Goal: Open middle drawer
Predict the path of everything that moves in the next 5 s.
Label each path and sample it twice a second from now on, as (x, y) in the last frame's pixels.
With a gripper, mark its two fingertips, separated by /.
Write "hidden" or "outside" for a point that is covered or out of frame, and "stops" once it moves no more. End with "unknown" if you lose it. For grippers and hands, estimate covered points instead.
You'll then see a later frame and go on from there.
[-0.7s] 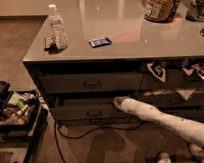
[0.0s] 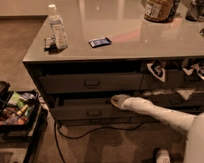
gray drawer with metal handle: (93, 107) (93, 107) (93, 109) (94, 110) (94, 110) (94, 112) (93, 113) (93, 115) (93, 117) stops
robot gripper: (111, 101)/(112, 98) (109, 102)/(110, 99) (109, 103)/(110, 101) (110, 106)/(111, 104) (111, 108)/(111, 106) (112, 110)/(112, 107) (113, 111)/(112, 109) (115, 114)/(114, 112) (115, 116)/(114, 114) (115, 118)/(114, 116) (115, 123)/(113, 121)

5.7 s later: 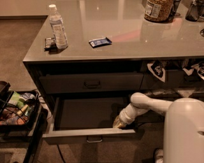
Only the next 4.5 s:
gray drawer with metal handle: (93, 120) (93, 124) (93, 127) stops
robot gripper: (114, 129)/(113, 127) (115, 134)/(113, 132) (114, 138)/(113, 136) (114, 140)/(113, 138) (115, 133)/(114, 130) (120, 118)/(119, 116) (129, 111)/(129, 109) (141, 109)/(141, 107) (144, 110)/(144, 108) (144, 110)/(144, 108)

